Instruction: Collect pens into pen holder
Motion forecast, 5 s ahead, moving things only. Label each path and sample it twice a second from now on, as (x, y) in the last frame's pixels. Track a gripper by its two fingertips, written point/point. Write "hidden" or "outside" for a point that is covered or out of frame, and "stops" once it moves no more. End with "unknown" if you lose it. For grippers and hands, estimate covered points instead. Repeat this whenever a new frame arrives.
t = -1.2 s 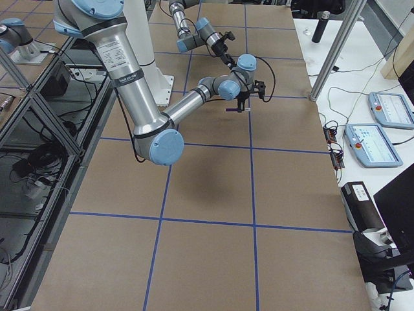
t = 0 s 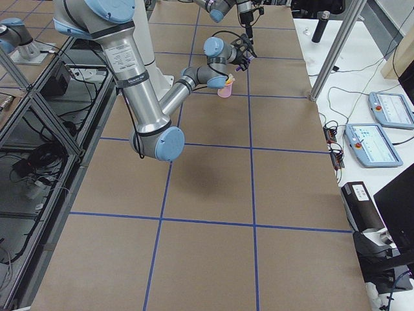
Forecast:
purple pen: (245, 64) (238, 68) (232, 73) (231, 74) (228, 84) (228, 86) (228, 86) hidden hidden (228, 86) (228, 86)
robot's left gripper: (251, 45)/(251, 47) (253, 42)/(254, 45) (253, 43)/(254, 46) (253, 44)/(254, 47) (254, 45)/(255, 48) (255, 45)/(255, 48) (258, 34)/(260, 37) (263, 14)/(263, 21) outside/(261, 6) outside/(251, 5) outside
robot's right gripper: (247, 61)/(249, 64) (233, 62)/(235, 64) (233, 71)/(234, 74) (232, 73)/(233, 75) (229, 72)/(231, 76) (225, 64)/(231, 74) (222, 55)/(229, 67) (229, 72)/(231, 85) (241, 108)/(242, 123) (257, 149)/(256, 166) (255, 183)/(257, 205)

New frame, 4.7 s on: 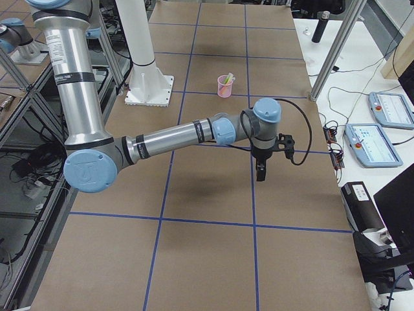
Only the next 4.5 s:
robot's left gripper: outside/(249, 4) outside outside stops
robot's right gripper: (258, 162)/(259, 181) (250, 190)/(252, 212) (240, 192)/(240, 215) (232, 191)/(230, 214) (227, 192)/(225, 216) (228, 192)/(226, 215) stops

